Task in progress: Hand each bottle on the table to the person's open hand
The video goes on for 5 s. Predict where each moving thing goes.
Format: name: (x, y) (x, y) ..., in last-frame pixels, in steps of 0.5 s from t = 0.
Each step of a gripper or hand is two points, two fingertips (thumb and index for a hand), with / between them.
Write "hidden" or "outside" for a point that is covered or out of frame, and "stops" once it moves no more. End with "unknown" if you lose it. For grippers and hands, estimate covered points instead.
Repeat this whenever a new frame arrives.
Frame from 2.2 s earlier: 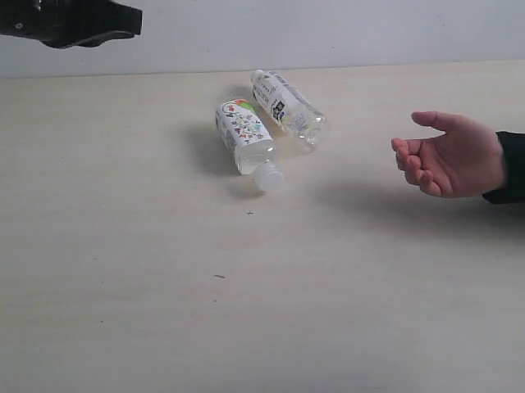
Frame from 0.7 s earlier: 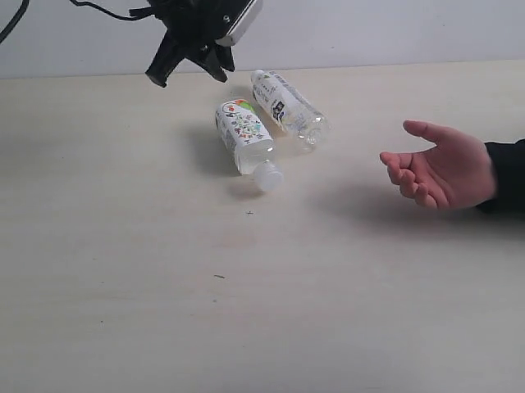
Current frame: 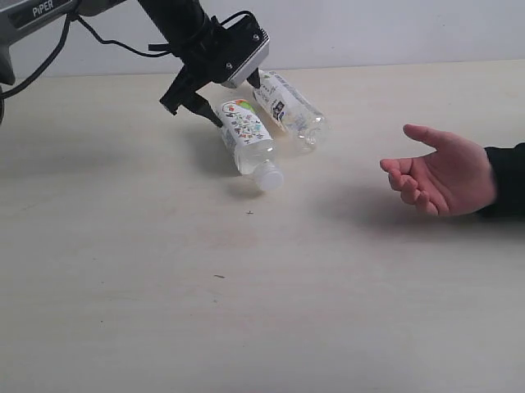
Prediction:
bottle with colorful floral label: (248, 143) (248, 143) (248, 143) (248, 143) (250, 145) (247, 142) (275, 128) (365, 111) (397, 119) (430, 127) (419, 163)
left gripper: (221, 126)/(258, 87) (217, 121)/(258, 80) (219, 131)/(258, 94) (224, 147)/(262, 112) (229, 155)/(262, 125) (226, 155)/(255, 124) (266, 143)/(279, 108) (383, 131)/(361, 94) (388, 133)/(411, 98) (392, 135)/(461, 102) (384, 170)/(447, 147)
person's hand: (404, 129)/(381, 164) (404, 116)/(377, 147) (398, 134)/(371, 165) (397, 136)/(369, 167) (397, 136)/(371, 169) (397, 137)/(371, 171) (396, 137)/(366, 171) (397, 135)/(359, 170) (402, 137)/(360, 171) (406, 139)/(360, 173) (406, 141)/(362, 171)

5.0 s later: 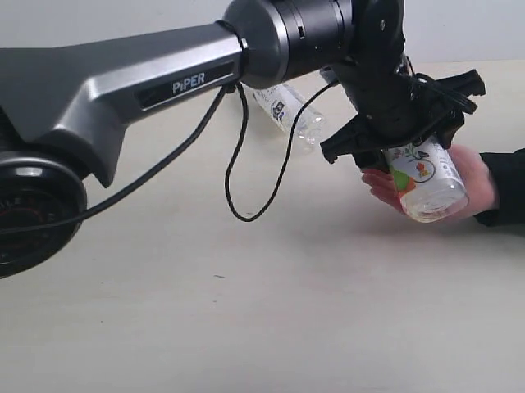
bottle with colorful floral label: (419, 163) (439, 180) (438, 178) (435, 176) (438, 177) hidden hidden hidden hidden hidden hidden
left gripper: (384, 170)/(447, 147) (402, 188)/(468, 164) (394, 183)/(472, 157) (390, 153)/(457, 138) (378, 89)/(402, 83) (300, 44)/(308, 28) (243, 38)/(250, 19) (214, 43)/(220, 21) (190, 47)/(195, 23) (182, 46)/(188, 23) (65, 59)/(68, 23)
person's hand: (406, 141)/(362, 171) (410, 144)/(363, 179) (409, 143)/(364, 178) (411, 142)/(367, 171) (418, 141)/(376, 164) outside outside outside (483, 94)/(448, 140) (416, 118)/(388, 136) (418, 127)/(395, 150)

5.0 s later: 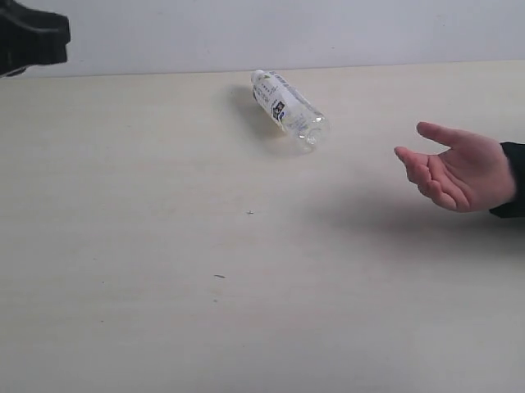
clear bottle with white and blue label: (290, 110) (290, 110) (290, 110) (290, 110) (290, 110) (290, 111) (290, 113) (293, 104) (352, 46) (422, 37) (476, 64)
left gripper: (65, 59)/(68, 23) (43, 110)/(53, 65) (22, 161)/(37, 106) (13, 182)/(31, 123) stops
right gripper: outside outside outside outside (281, 92)/(319, 73) (281, 105)/(318, 85) (281, 121)/(316, 101) (284, 122)/(320, 102) (336, 66)/(383, 43) (406, 60)/(455, 35) (461, 90)/(509, 65)
person's hand: (418, 127)/(395, 150) (416, 130)/(389, 152) (414, 133)/(382, 153) (412, 138)/(378, 158) (412, 144)/(378, 164) (411, 147)/(377, 166) (410, 148)/(376, 167) (409, 150)/(375, 168) (407, 146)/(373, 163) (408, 143)/(375, 161) (410, 144)/(381, 164)

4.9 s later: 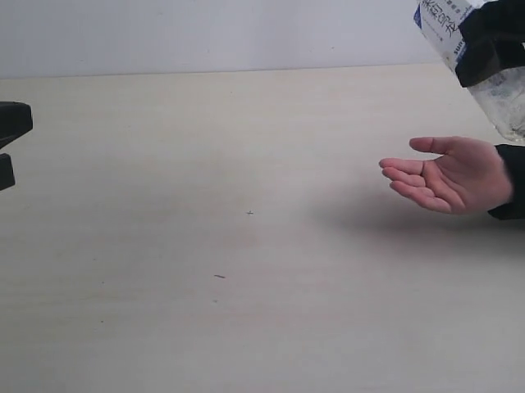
clear bottle with white and blue label: (476, 59) (472, 103) (459, 156) (456, 175) (450, 179) hidden hidden hidden hidden hidden hidden
right gripper: (462, 84)/(509, 59) (452, 128)/(504, 104) (435, 177)/(490, 157) (423, 185)/(499, 170) (440, 131)/(508, 121) (476, 49)/(522, 41) outside outside outside outside outside
person's hand: (410, 143)/(380, 163) (415, 146)/(387, 166) (424, 142)/(396, 159) (427, 141)/(401, 157) (425, 143)/(399, 161) outside outside outside outside outside outside

